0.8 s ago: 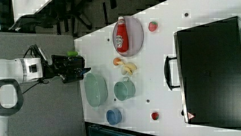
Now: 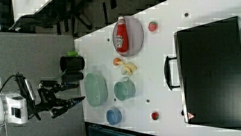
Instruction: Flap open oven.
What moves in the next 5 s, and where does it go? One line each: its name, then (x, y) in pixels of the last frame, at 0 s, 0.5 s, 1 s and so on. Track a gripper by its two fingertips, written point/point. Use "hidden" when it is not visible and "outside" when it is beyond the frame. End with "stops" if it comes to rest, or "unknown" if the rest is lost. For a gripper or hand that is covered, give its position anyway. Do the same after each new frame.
oven door with black handle: (178, 73) (178, 73) (178, 73) (178, 73) (178, 73) (178, 73) (178, 73) (174, 72) (171, 72) stops
black robot gripper: (85, 97)/(79, 86) (105, 95)/(101, 87) (126, 93)/(123, 89) (150, 90)/(146, 88) (164, 86)/(159, 85) (171, 80)/(166, 80) (177, 76)/(172, 77) (170, 74)/(166, 75) (165, 73)/(162, 73) (163, 74)/(160, 74) (145, 67)/(142, 67)

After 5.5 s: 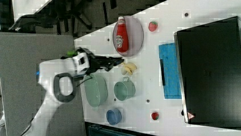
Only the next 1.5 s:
black robot gripper: (124, 60)/(122, 59) (114, 68)/(112, 66) (105, 76)/(103, 73) (96, 85)/(94, 80)

